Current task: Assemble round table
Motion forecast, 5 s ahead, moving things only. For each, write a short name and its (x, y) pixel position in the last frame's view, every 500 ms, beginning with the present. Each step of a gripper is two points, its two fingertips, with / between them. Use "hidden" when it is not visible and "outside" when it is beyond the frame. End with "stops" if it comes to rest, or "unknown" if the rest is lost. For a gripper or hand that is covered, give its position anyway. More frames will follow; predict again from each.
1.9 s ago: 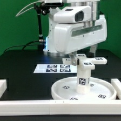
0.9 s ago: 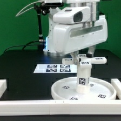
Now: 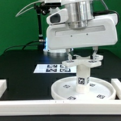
gripper: (77, 62)/(92, 61) (78, 62)/(91, 62) (80, 61)/(89, 63) (82, 61)/(87, 64) (85, 61)/(85, 64) (89, 61)/(81, 64) (89, 61)/(80, 64) (92, 54)/(81, 58) (89, 55)/(87, 58) (85, 55)/(99, 56) (80, 56)/(100, 56)

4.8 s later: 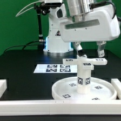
gripper: (82, 56)/(99, 56) (76, 57)/(98, 55) (75, 58)/(96, 55) (77, 60)/(91, 56) (77, 62)/(88, 57) (79, 62)/(90, 58) (78, 63)/(90, 59) (80, 63)/(88, 60) (79, 63)/(88, 60) (77, 62)/(90, 60) (78, 60)/(92, 61)

